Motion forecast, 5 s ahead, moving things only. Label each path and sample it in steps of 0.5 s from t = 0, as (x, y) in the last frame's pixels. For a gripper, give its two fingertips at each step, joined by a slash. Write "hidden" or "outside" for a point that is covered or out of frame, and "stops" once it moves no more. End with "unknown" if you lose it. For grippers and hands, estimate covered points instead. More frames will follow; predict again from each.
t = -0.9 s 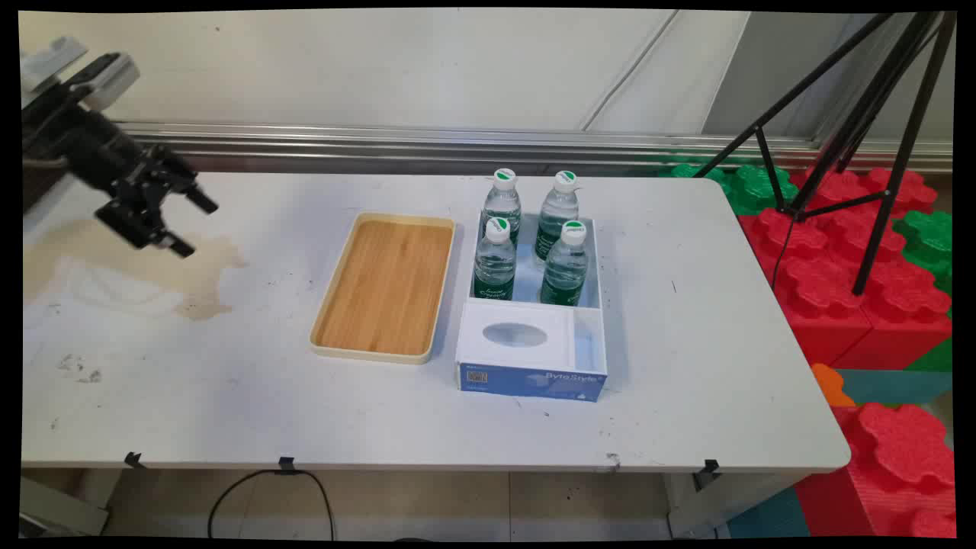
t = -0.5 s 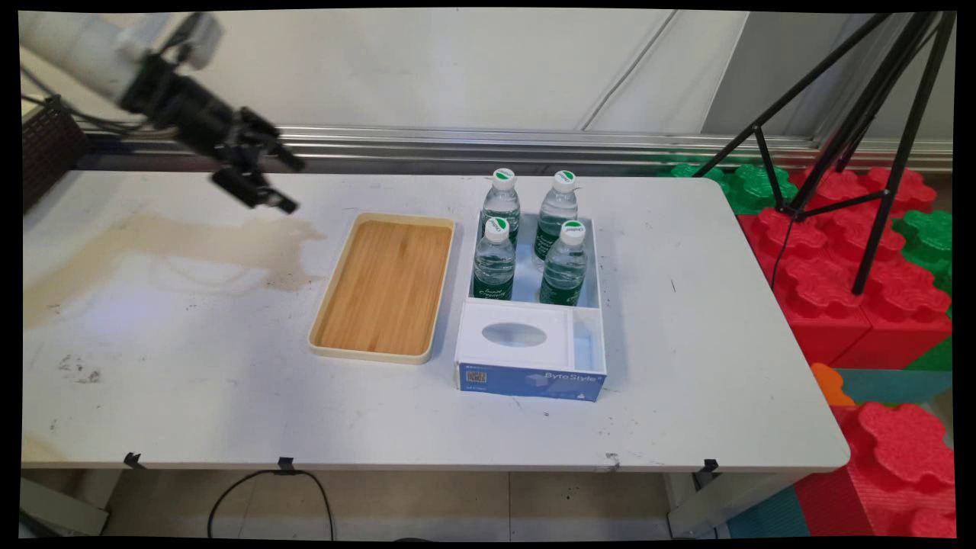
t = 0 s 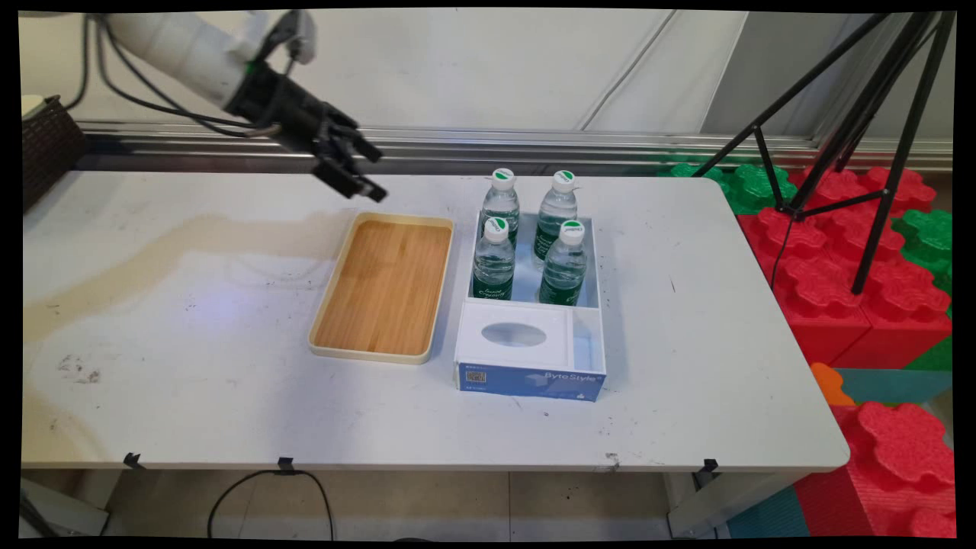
water bottle with green label: (500, 217) (500, 217) (500, 217) (500, 217) (500, 216) (502, 215) (500, 202) (487, 155) (448, 130) (398, 178) (372, 233)
black robot gripper: (383, 197)/(380, 157) (437, 205)/(428, 167) (469, 217)/(459, 180) (489, 223)/(480, 188) (507, 222)/(496, 190) (514, 221)/(505, 193) (514, 207)/(505, 181) (503, 154)/(494, 131) (462, 125)/(458, 102) (406, 175)/(405, 147) (378, 234)/(381, 204)

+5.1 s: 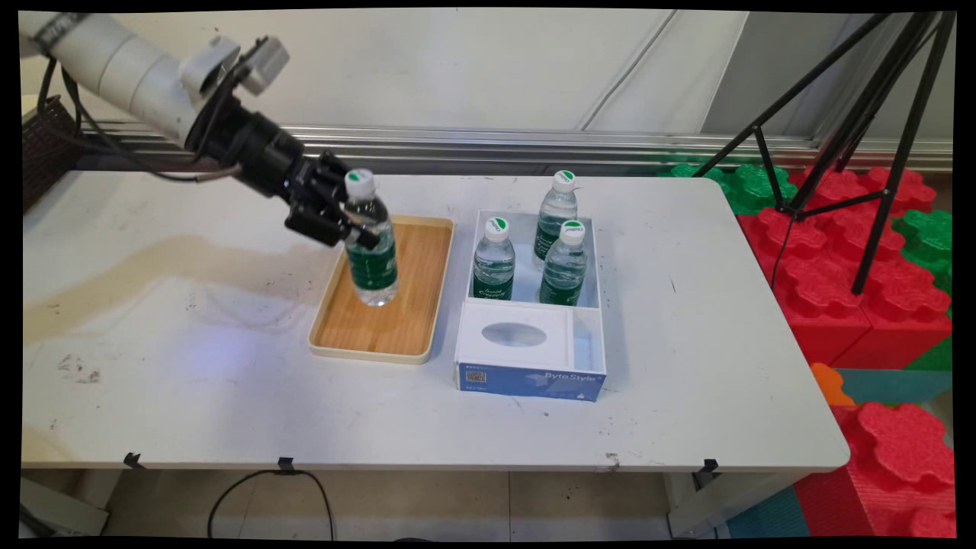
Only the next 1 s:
water bottle with green label: (369, 241) (350, 271) (345, 279)
black robot gripper: (375, 242)/(378, 212) (357, 277)/(361, 243) (351, 287)/(357, 251)

